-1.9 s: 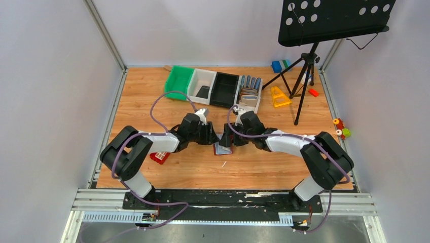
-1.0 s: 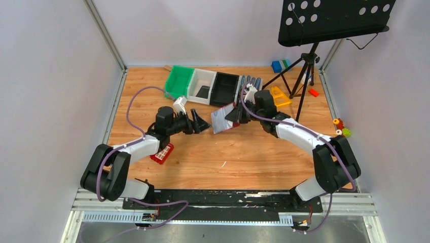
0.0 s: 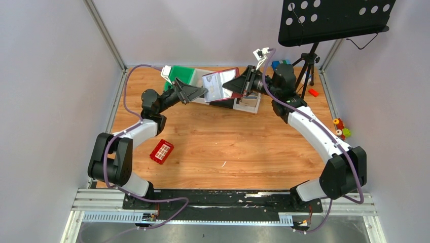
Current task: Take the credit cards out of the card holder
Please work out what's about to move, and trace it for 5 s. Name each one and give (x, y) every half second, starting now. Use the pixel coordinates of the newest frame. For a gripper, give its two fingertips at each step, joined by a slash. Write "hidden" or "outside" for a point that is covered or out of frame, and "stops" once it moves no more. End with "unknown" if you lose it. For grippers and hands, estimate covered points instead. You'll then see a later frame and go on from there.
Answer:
red card holder: (221, 85) (219, 87) (218, 97) (218, 113) (220, 112) (222, 107) (222, 103) (225, 100) (224, 103) (218, 102) (218, 103)
robot's left gripper: (205, 90)/(206, 89) (207, 91)/(207, 91) (207, 99)/(207, 99) (208, 115)/(208, 115) (215, 114)/(215, 114) (216, 108)/(216, 108) (217, 105)/(217, 105) (221, 103)/(221, 103) (220, 105)/(220, 105) (214, 105)/(214, 105) (213, 106)/(213, 106)
robot's right gripper: (224, 84)/(225, 84) (222, 86)/(223, 85) (222, 100)/(229, 101) (224, 114)/(229, 114) (219, 110)/(225, 109) (218, 103)/(224, 101) (220, 99)/(225, 97) (223, 97)/(229, 95) (223, 98)/(229, 96) (220, 102)/(227, 98) (220, 103)/(232, 97)

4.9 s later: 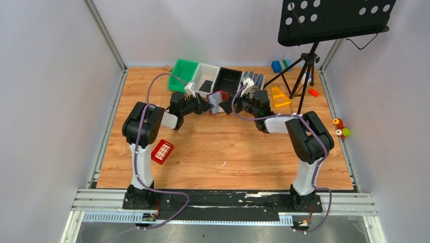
red card holder: (218, 103) (218, 110) (218, 125) (220, 130) (221, 133) stops
robot's left gripper: (213, 105)/(213, 105) (208, 112)/(208, 112) (208, 127)/(208, 127) (210, 135)/(210, 135) (210, 135)/(210, 135) (211, 136)/(211, 136) (212, 136)/(212, 136) (212, 136)/(212, 136) (214, 134)/(215, 134) stops
robot's right gripper: (220, 103)/(231, 98) (224, 100)/(237, 95) (227, 114)/(239, 110) (212, 126)/(225, 120) (233, 129)/(242, 127) (226, 127)/(236, 124) (215, 131)/(220, 129) (226, 132)/(228, 132) (224, 134)/(225, 134) stops

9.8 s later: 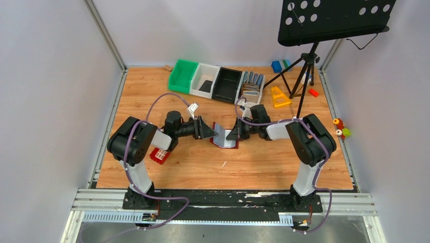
robot's left gripper: (215, 134)/(218, 134) (217, 133)/(219, 133) (215, 137)/(217, 137) (216, 136)/(217, 136) (216, 136)/(218, 136) (217, 136)/(217, 136) (214, 136)/(214, 136) (210, 138)/(210, 138) (217, 142)/(217, 142) (218, 142)/(218, 142) (209, 142)/(213, 142)
robot's right gripper: (227, 138)/(227, 138) (225, 137)/(226, 138) (225, 138)/(225, 138) (225, 138)/(225, 138) (224, 138)/(225, 138) (224, 138)/(225, 138) (224, 138)/(224, 138) (226, 141)/(226, 141) (223, 142)/(224, 142) (222, 142)/(223, 142) (219, 143)/(221, 143)

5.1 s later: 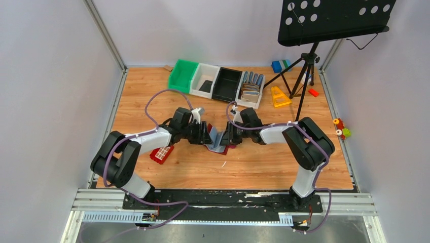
robot's left gripper: (208, 143)/(213, 143) (209, 142)/(217, 143) (211, 144)/(219, 144) (213, 143)/(216, 144) (211, 141)/(212, 141) (211, 141)/(211, 141) (210, 141)/(210, 141) (208, 141)/(208, 141) (199, 141)/(208, 139) (205, 140)/(212, 139) (208, 141)/(208, 141)

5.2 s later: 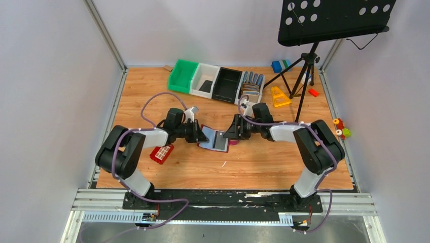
red card holder: (214, 138) (216, 126) (218, 118) (220, 119) (224, 122) (226, 127) (224, 131) stops
robot's left gripper: (208, 140)/(208, 140) (211, 129)/(211, 129) (212, 121)/(212, 121) (214, 122)/(214, 122) (214, 124)/(215, 124) (197, 129)/(199, 129) (220, 139)/(222, 140) (226, 137)/(227, 138) (226, 134)/(227, 135) (226, 134)/(226, 134) (222, 134)/(222, 134)
robot's right gripper: (224, 135)/(230, 137) (230, 131)/(241, 129) (233, 133)/(241, 131) (229, 127)/(234, 123) (231, 120)/(231, 120) (234, 124)/(235, 124) (230, 129)/(231, 129) stops

